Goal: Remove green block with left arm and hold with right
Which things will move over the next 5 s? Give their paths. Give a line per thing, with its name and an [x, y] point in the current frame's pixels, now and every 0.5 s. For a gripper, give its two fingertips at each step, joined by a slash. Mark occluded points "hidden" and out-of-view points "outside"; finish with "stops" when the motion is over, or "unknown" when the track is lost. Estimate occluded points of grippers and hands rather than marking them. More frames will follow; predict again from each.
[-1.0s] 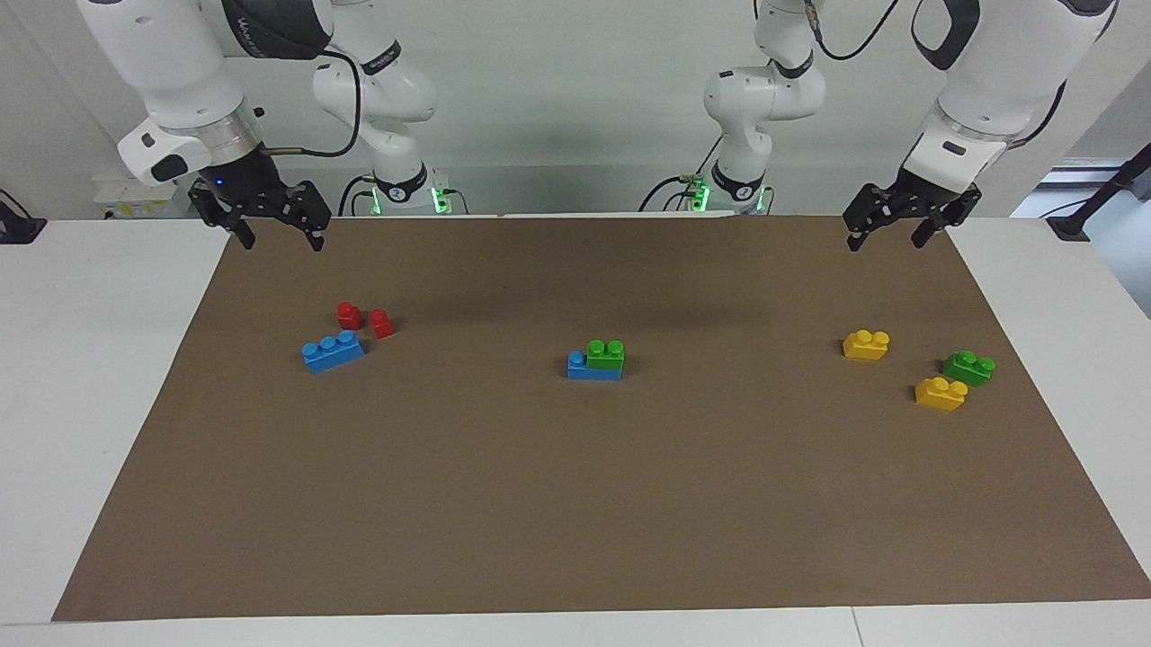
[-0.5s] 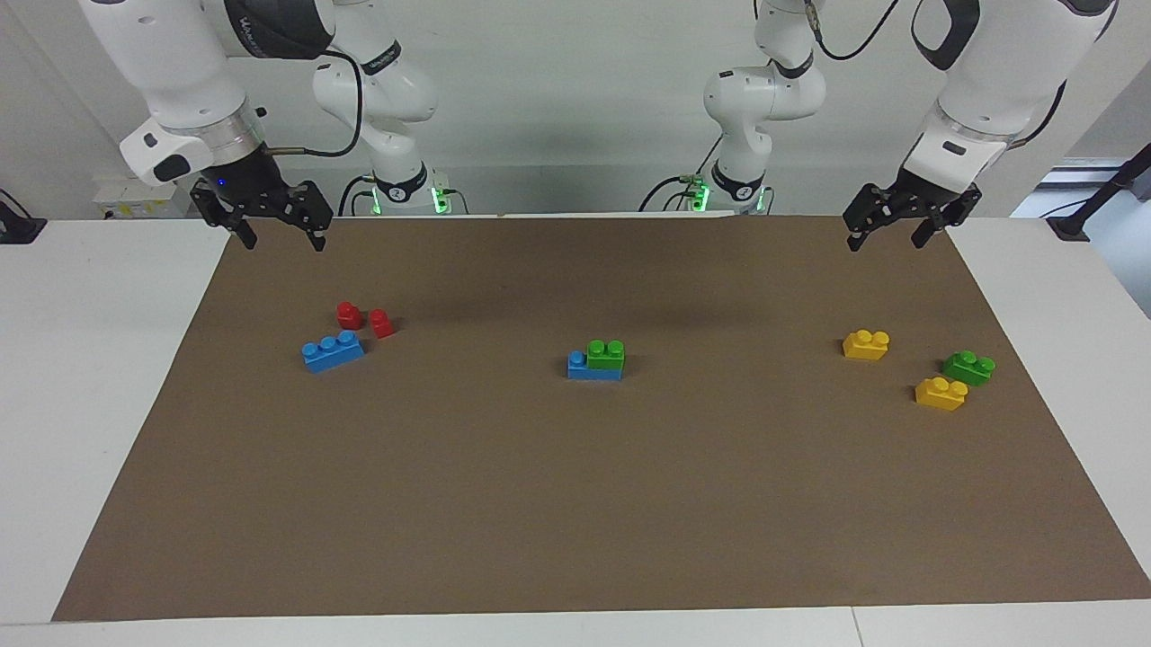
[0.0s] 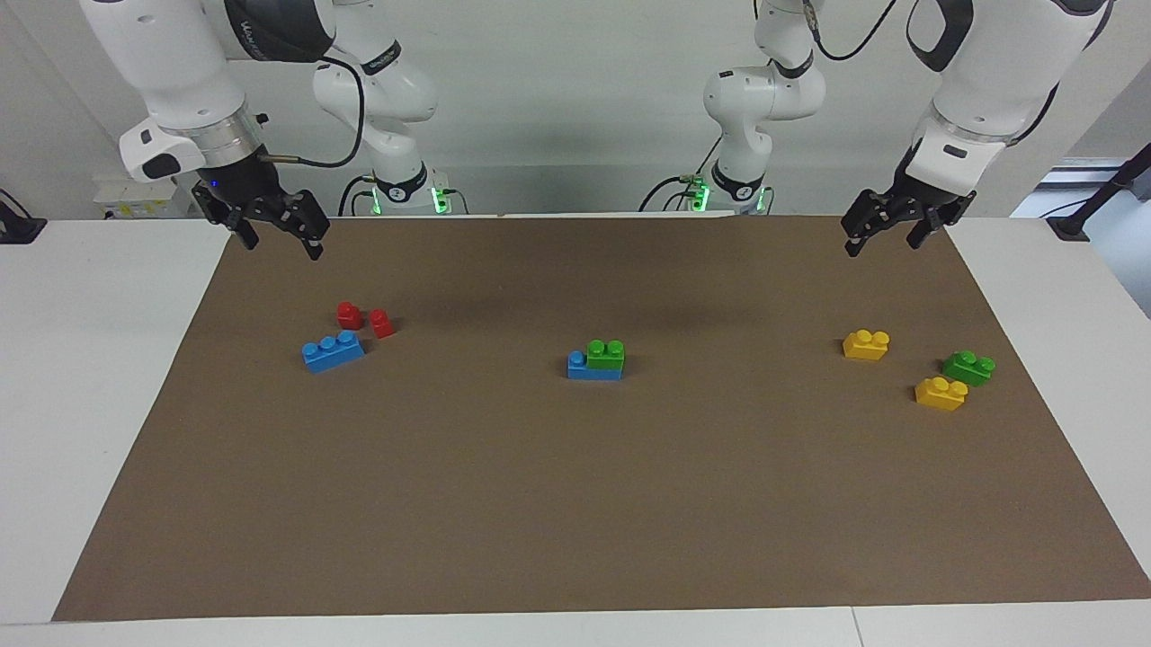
robot's left gripper: [855, 251]/[912, 243] [793, 276]/[833, 251] [731, 294]/[749, 258] [677, 326]/[676, 286] [657, 348]/[646, 308] [632, 360]/[621, 320] [620, 371]/[608, 332] [619, 376]/[607, 338] [620, 377]/[609, 341] [614, 367]/[610, 352] [617, 365]/[613, 350]
robot's right gripper: [256, 246]/[316, 255] [365, 275]/[395, 307] [470, 299]/[474, 342] [523, 321]/[522, 363] [554, 339]/[553, 378] [566, 347]/[566, 384] [572, 351]/[572, 387] [578, 363]/[578, 377] stops

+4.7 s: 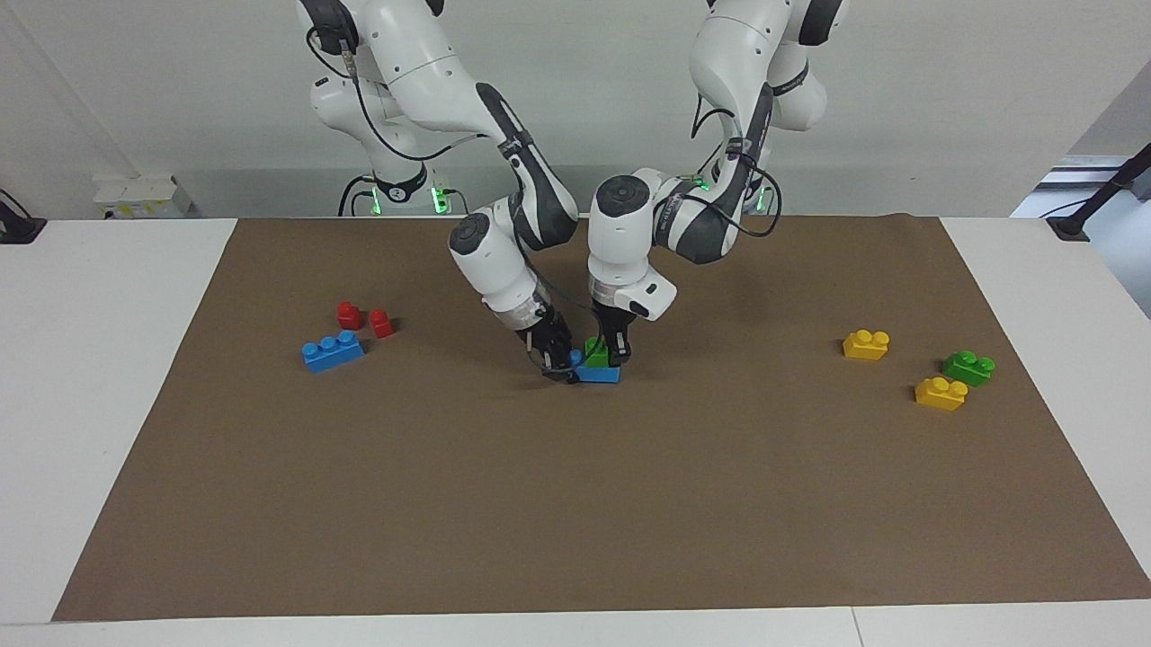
green block: [602, 352] [616, 342] [665, 339] [719, 336] [827, 345] [867, 365] [858, 398] [853, 411] stops
long blue block: [592, 368] [595, 367] [489, 375] [378, 385] [378, 391] stops
robot's left gripper: [614, 367]/[610, 352] [628, 357]/[623, 343] [660, 338]/[655, 323] [734, 352]/[729, 336] [843, 362]/[840, 345] [882, 380]/[880, 364] [872, 415]/[870, 400] [865, 428]/[864, 413] [866, 434]/[865, 412] [885, 430]/[890, 391] [891, 358]/[926, 330]
robot's right gripper: [576, 367]/[576, 381] [578, 367]/[578, 381] [504, 377]/[503, 394] [365, 387]/[363, 403] [366, 395]/[364, 411] [353, 375]/[353, 414] [295, 315]/[322, 347] [255, 246]/[310, 259] [253, 235]/[316, 238] [244, 241]/[308, 245] [242, 244]/[305, 249]

